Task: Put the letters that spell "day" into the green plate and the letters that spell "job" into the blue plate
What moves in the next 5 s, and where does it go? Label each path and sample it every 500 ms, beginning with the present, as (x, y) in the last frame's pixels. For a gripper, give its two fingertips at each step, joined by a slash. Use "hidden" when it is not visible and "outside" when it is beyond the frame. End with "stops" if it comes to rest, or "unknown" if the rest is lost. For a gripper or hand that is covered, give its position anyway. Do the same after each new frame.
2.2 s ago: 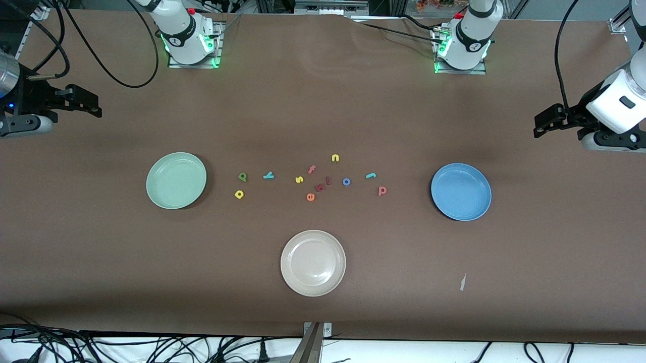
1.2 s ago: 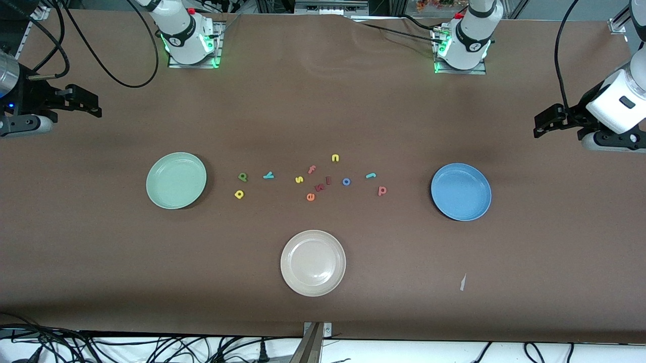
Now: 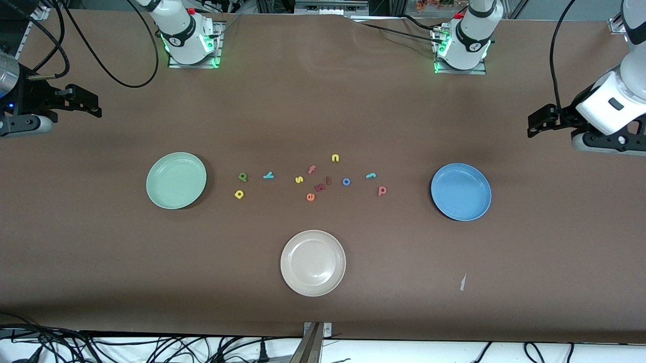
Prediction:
red letter b: (382, 191) (382, 191) (382, 191) hidden hidden hidden hidden hidden hidden hidden (463, 209)
robot's left gripper: (529, 134)/(569, 137) (475, 140)/(511, 148) (407, 162)/(439, 169) (371, 182)/(400, 185) (373, 191)/(392, 193) (373, 191)/(391, 192) (377, 191)/(386, 192) (397, 192)/(405, 192) (458, 202)/(466, 204) (455, 196)/(473, 202) (429, 193)/(457, 199)
robot's right gripper: (59, 118)/(99, 114) (59, 118)/(99, 113) (59, 118)/(99, 113) (67, 130)/(106, 126) (110, 158)/(147, 156) (160, 175)/(194, 172) (192, 180)/(221, 177) (215, 167)/(242, 163) (223, 169)/(249, 164) (226, 174)/(251, 167) (228, 174)/(252, 168)

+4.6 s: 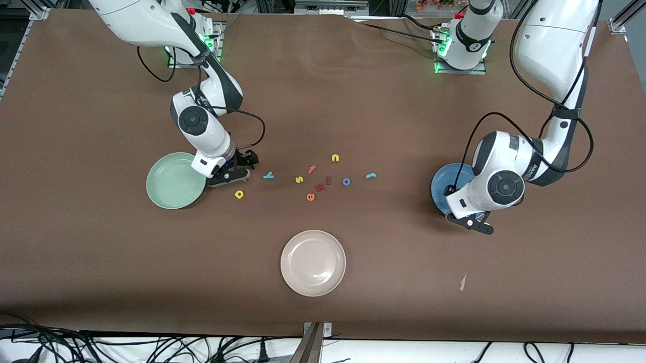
robot's left gripper: (452, 196)/(475, 203) (418, 192)/(446, 195) (374, 185)/(400, 180) (359, 184)/(384, 178) (356, 179)/(375, 175) (360, 179)/(370, 177) (369, 177)/(379, 175) (420, 185)/(431, 184) (449, 183)/(459, 183) (439, 181)/(460, 181) (415, 183)/(443, 181)
robot's right gripper: (227, 174)/(252, 168) (229, 174)/(252, 168) (232, 174)/(250, 169) (237, 174)/(247, 172) (239, 174)/(244, 173) (237, 177)/(247, 174) (231, 182)/(252, 176) (235, 183)/(252, 178) (237, 184)/(248, 181) (238, 184)/(246, 181) (226, 181)/(234, 178)

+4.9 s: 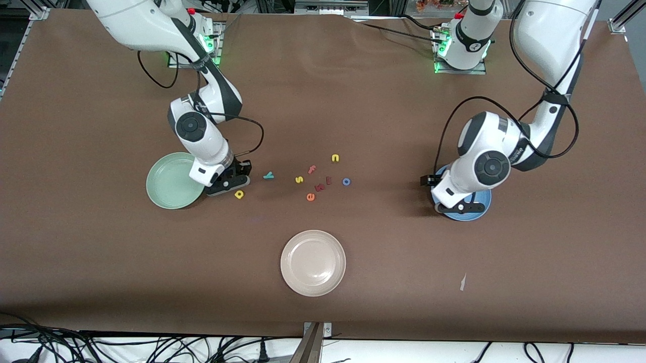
robot's left gripper: (426, 183)/(454, 182) (384, 183)/(412, 178) (345, 188)/(371, 181) (334, 189)/(359, 181) (339, 188)/(355, 183) (339, 184)/(355, 179) (340, 181)/(351, 179) (351, 183)/(358, 181) (399, 182)/(407, 180) (446, 184)/(455, 183) (474, 190)/(483, 190)
robot's right gripper: (234, 183)/(242, 180) (178, 183)/(186, 180) (170, 183)/(191, 175) (214, 194)/(240, 185) (221, 201)/(242, 194) (234, 197)/(251, 191) (233, 198)/(250, 192) (234, 197)/(247, 193) (233, 198)/(241, 195) (182, 193)/(191, 189) (177, 184)/(202, 175)

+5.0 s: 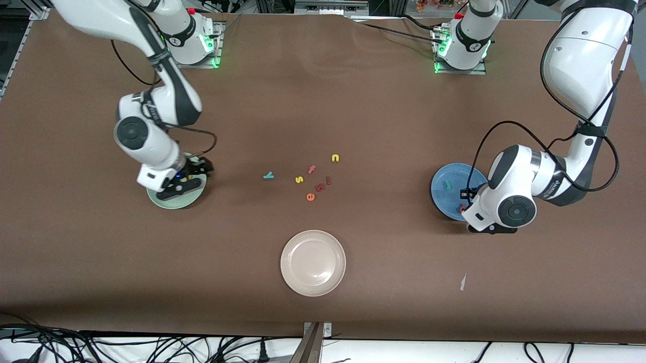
teal letter y: (268, 175) hidden hidden hidden hidden hidden hidden hidden (161, 185) stops
robot's left gripper: (473, 190)/(482, 190) (466, 188)/(475, 188) (463, 189)/(485, 190) (476, 183)/(511, 184) (498, 175)/(536, 173) (531, 153)/(572, 156) (523, 143)/(562, 145) (523, 128)/(563, 129) stops
robot's right gripper: (180, 184)/(206, 175) (240, 178)/(266, 172) (251, 180)/(274, 176) (258, 181)/(279, 176) (261, 181)/(277, 178) (263, 181)/(273, 179) (241, 182)/(252, 179) (172, 177)/(184, 173) (149, 167)/(178, 157) (102, 131)/(141, 124) (90, 108)/(129, 104)

